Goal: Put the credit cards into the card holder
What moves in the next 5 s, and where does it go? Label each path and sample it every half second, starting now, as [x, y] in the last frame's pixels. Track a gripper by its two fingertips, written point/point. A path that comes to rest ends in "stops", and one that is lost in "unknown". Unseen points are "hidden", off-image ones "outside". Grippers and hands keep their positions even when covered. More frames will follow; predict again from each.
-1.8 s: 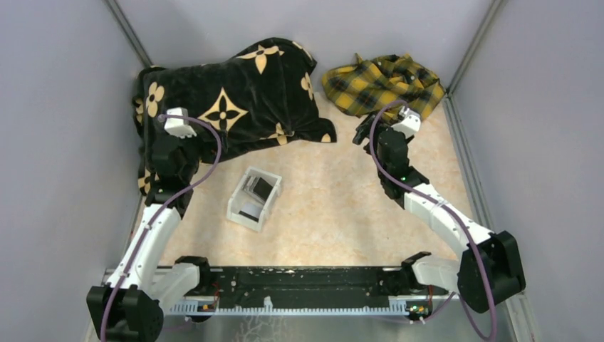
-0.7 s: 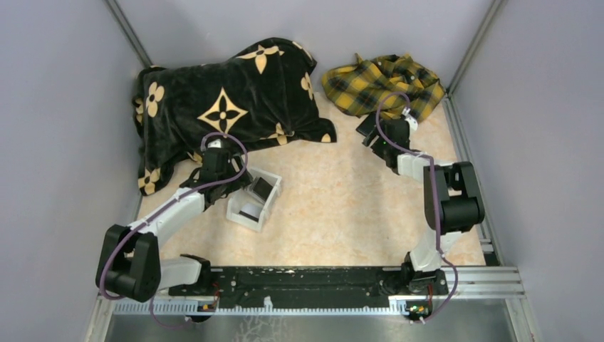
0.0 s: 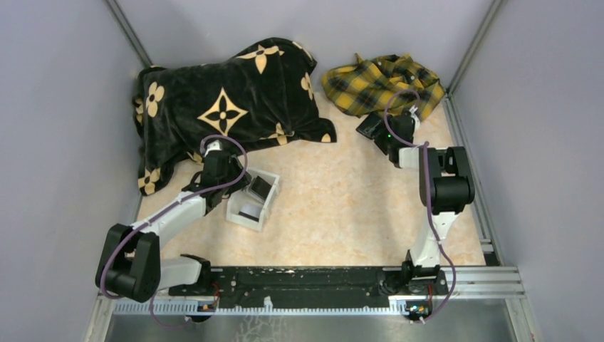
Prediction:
white plastic card tray: [254, 198] [253, 198] [262, 192] [266, 189] [276, 186] [284, 183] [289, 180] stops
black card holder: [370, 127] [369, 126] [368, 126] [366, 130] [360, 155] [346, 187] [335, 202] [329, 209] stops
black credit card: [261, 187] [261, 187] [265, 181] [268, 178] [277, 175] [285, 173] [289, 170] [293, 166] stops
robot's left gripper: [237, 181]/[249, 175] [237, 176]/[246, 171] [241, 172]/[244, 171] [243, 172]/[245, 171] [253, 170]/[255, 169] [261, 167]/[263, 166] [264, 166]/[265, 165] [267, 164]/[270, 162] [259, 162]/[275, 151] [252, 179]/[255, 177] [260, 193]/[262, 192]
robot's right gripper: [366, 130]/[375, 141] [365, 127]/[372, 136] [366, 131]/[369, 135] [366, 136]/[367, 137] [365, 155]/[365, 155] [348, 190]/[348, 190] [337, 210]/[337, 210] [333, 216]/[336, 216] [331, 202]/[343, 201] [306, 167]/[319, 163] [287, 166]/[299, 162]

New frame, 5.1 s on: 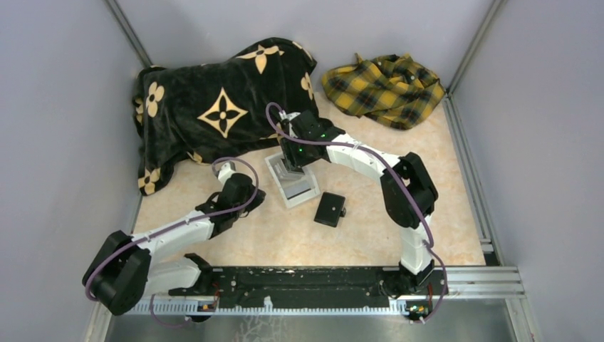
black credit card: [293, 166] [293, 166] [293, 166] [293, 166] [292, 167] [292, 166] [299, 162] [305, 173] [306, 198] [306, 205] [304, 209]
robot's left gripper: [262, 193]/[264, 192] [265, 194]/[267, 193] [267, 195]/[269, 194] [272, 192]/[274, 191] [275, 188]/[277, 187] [274, 188]/[277, 187] [266, 185]/[274, 180] [262, 169]/[279, 165] [287, 179]/[297, 188] [296, 195]/[302, 204] [302, 203]/[304, 207]
robot's right gripper: [286, 168]/[298, 163] [280, 166]/[292, 161] [279, 170]/[291, 165] [279, 170]/[289, 165] [278, 169]/[285, 166] [282, 166]/[284, 165] [292, 152]/[293, 151] [309, 161]/[309, 161] [313, 197]/[313, 197] stops

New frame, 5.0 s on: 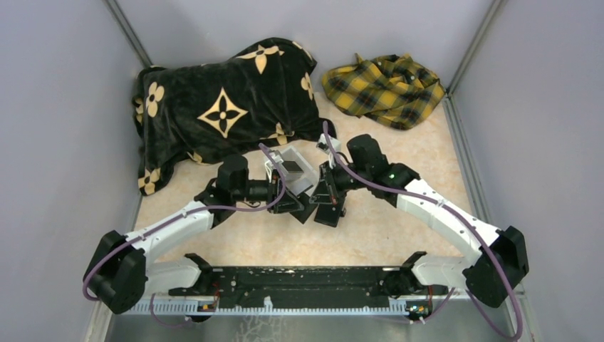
black credit card: [304, 209] [305, 207] [309, 201] [313, 194] [317, 192] [324, 192] [342, 195] [343, 205] [344, 208] [347, 208] [349, 210]
robot's left gripper: [303, 204]/[304, 207] [305, 205]/[305, 205] [309, 194]/[309, 194] [313, 191]/[313, 191] [315, 190]/[315, 190] [311, 193]/[316, 191] [310, 200]/[319, 200] [309, 209]/[316, 209] stops
robot's right gripper: [310, 199]/[310, 199] [310, 194]/[318, 190] [318, 201]/[328, 197] [313, 196]/[322, 192] [316, 194]/[317, 194] [326, 196]/[326, 196] [342, 197]/[342, 197] [343, 208]/[343, 208] [345, 209]/[345, 209] [349, 209]/[349, 209] [351, 213]/[351, 213]

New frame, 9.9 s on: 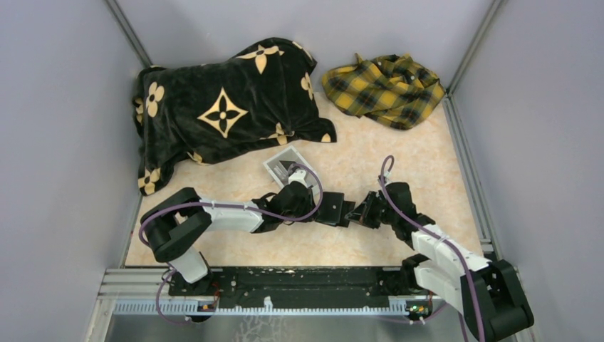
black card holder: [329, 209] [329, 209] [328, 209] [327, 209] [320, 211] [316, 213] [316, 213] [314, 213] [313, 214] [316, 213] [323, 212]
black credit card: [344, 214] [344, 213] [343, 212] [342, 211] [339, 211] [337, 211] [335, 212] stops
robot's left gripper: [315, 212]/[319, 213] [315, 212]/[319, 213] [315, 213]/[319, 213] [313, 214]/[318, 215] [304, 217]/[309, 217] [300, 218]/[305, 218] [299, 218]/[306, 217] [287, 218]/[294, 217] [291, 216]/[296, 215] [299, 216]/[303, 216] [307, 219]/[311, 219]
robot's right gripper: [346, 216]/[346, 216] [346, 215]/[346, 215] [345, 215]/[345, 215] [342, 213]/[342, 213] [341, 212]/[341, 213] [339, 213]/[339, 213] [335, 214]/[335, 214] stops

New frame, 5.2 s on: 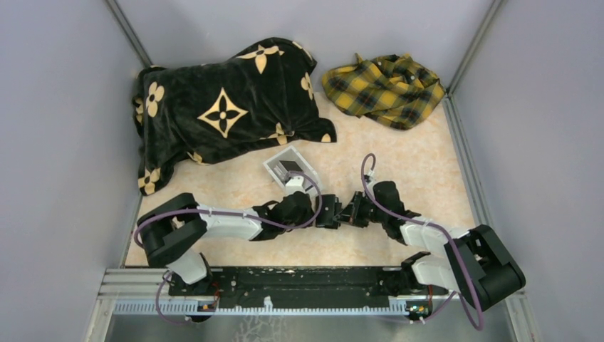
black card holder: [327, 211] [338, 208] [346, 205] [354, 203] [360, 202] [362, 204] [363, 205] [358, 205] [347, 206] [341, 205] [341, 205]
black credit card: [334, 214] [342, 207] [348, 203] [351, 202] [353, 200] [355, 201] [355, 201] [352, 202] [347, 204] stops
robot's left gripper: [312, 216]/[316, 216] [325, 209]/[329, 210] [331, 211]/[335, 212] [339, 208]/[343, 209] [345, 207]/[349, 208] [347, 208]/[351, 209] [347, 210]/[352, 211] [342, 212]/[349, 214] [333, 229]/[341, 231] [313, 224]/[320, 225] [325, 210]/[329, 210]
robot's right gripper: [334, 218]/[334, 218] [340, 211]/[341, 211] [342, 208]/[342, 208] [347, 205]/[347, 205] [351, 203]/[352, 203] [354, 204]/[354, 204] [355, 204]/[355, 204] [352, 205]/[352, 205] [347, 207]/[347, 207] stops

